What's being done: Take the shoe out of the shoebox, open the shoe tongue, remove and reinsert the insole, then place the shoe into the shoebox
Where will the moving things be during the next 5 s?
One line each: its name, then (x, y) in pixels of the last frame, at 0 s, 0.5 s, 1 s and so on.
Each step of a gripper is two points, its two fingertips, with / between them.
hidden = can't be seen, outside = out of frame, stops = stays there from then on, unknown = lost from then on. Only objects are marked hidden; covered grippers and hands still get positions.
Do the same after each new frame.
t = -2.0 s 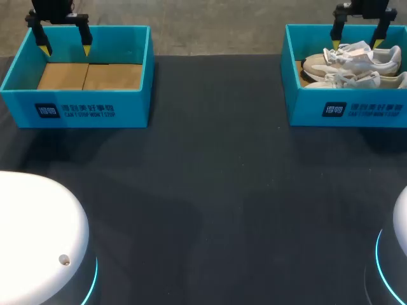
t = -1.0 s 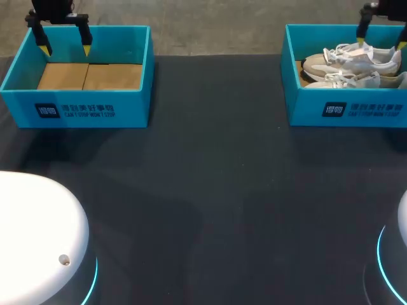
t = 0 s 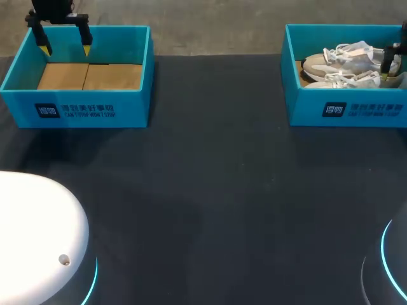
white sneaker: (357, 90) (357, 85) (357, 80) (357, 72) (358, 51) (359, 34) (356, 29) (345, 38) (323, 62) (289, 98) (261, 126)
robot's right gripper: (386, 79)/outside (387, 90)/outside (401, 94)/(406, 94) (406, 78)/outside outside outside outside outside (384, 61)/(389, 61) (353, 98)/(358, 97) (327, 122)/(332, 121)

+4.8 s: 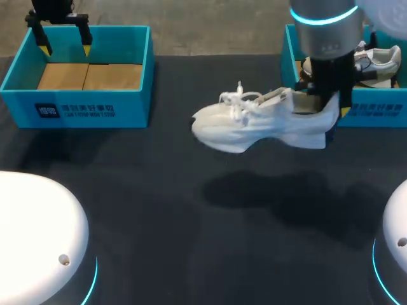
white sneaker: (265, 123) (255, 130) (246, 137) (231, 158) (217, 179) (215, 185) stops
robot's right gripper: (334, 115)/(339, 115) (324, 127)/(329, 127) (321, 126)/(326, 125) (296, 147)/(301, 146) (279, 170)/(283, 170) (275, 179)/(279, 178) (264, 178)/(280, 177) (248, 160)/(283, 152) (257, 157)/(291, 146) (255, 164)/(285, 147) (267, 176)/(285, 148)

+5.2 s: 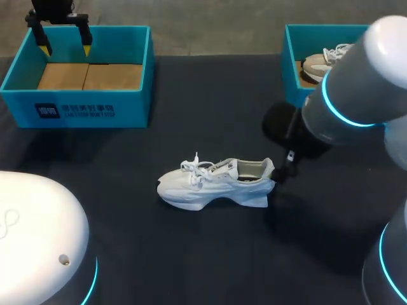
robot's right gripper: (273, 177)/(285, 146) (279, 178)/(277, 141) (285, 183)/(279, 146) (299, 177)/(294, 142) (304, 186)/(300, 154) (305, 193)/(303, 163) (305, 194)/(302, 164) (304, 194)/(302, 164) (304, 194)/(301, 164) (289, 192)/(287, 163) (272, 193)/(270, 164)

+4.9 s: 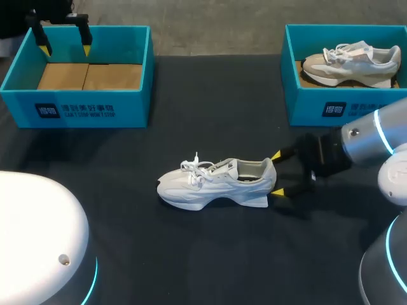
robot's left gripper: (52, 53)/(85, 53) (52, 53)/(85, 53) (52, 53)/(85, 53) (52, 53)/(85, 53) (52, 53)/(85, 53) (52, 54)/(86, 54) (77, 64)/(112, 64) (94, 81)/(131, 81) (123, 101)/(162, 100) (156, 122)/(194, 122) (184, 134)/(219, 137)
robot's right gripper: (275, 193)/(273, 164) (261, 199)/(260, 170) (253, 203)/(253, 174) (251, 203)/(251, 177) stops

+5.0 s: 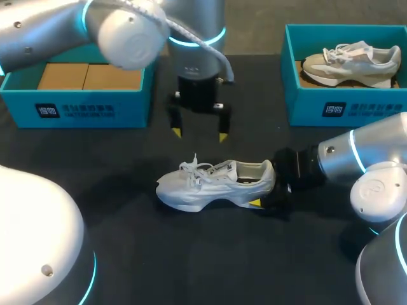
robot's left gripper: (184, 134)/(219, 137) (199, 147)/(233, 152) (205, 157)/(239, 165) (208, 165)/(241, 173) (200, 171)/(232, 179) (192, 167)/(225, 175) (182, 162)/(216, 168) (187, 164)/(199, 165) (182, 170)/(184, 170) (165, 178)/(169, 178) (156, 184)/(185, 181)

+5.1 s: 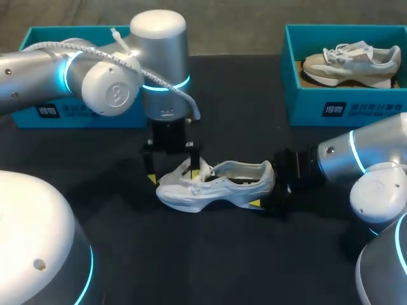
robot's left gripper: (157, 181)/(190, 177) (164, 148)/(197, 154) (177, 128)/(202, 147) (214, 119)/(219, 129) (220, 127)/(220, 128) (224, 136)/(224, 136) (238, 160)/(238, 161) (243, 176)/(243, 176) (235, 184)/(235, 185) (236, 188)/(235, 193) (233, 188)/(231, 197)

